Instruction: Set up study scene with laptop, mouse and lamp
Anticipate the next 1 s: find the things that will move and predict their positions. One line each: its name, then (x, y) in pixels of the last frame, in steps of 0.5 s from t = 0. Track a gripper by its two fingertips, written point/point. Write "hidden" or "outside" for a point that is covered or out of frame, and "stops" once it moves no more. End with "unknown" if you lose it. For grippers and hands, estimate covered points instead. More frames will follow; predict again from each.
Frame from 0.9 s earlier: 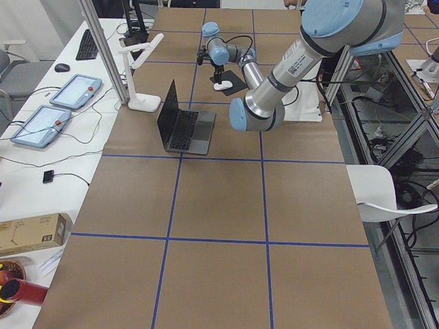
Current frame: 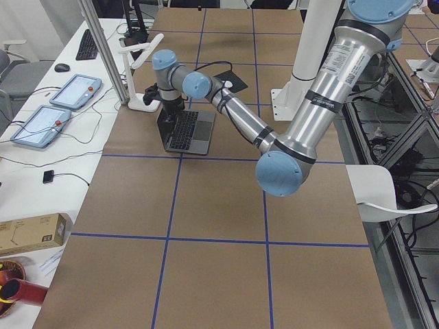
robot's left gripper: (173, 138)/(181, 123) (159, 203)/(169, 183) (180, 235)/(188, 213)
robot's right gripper: (202, 9)/(202, 2) (207, 6)/outside (210, 5)/outside

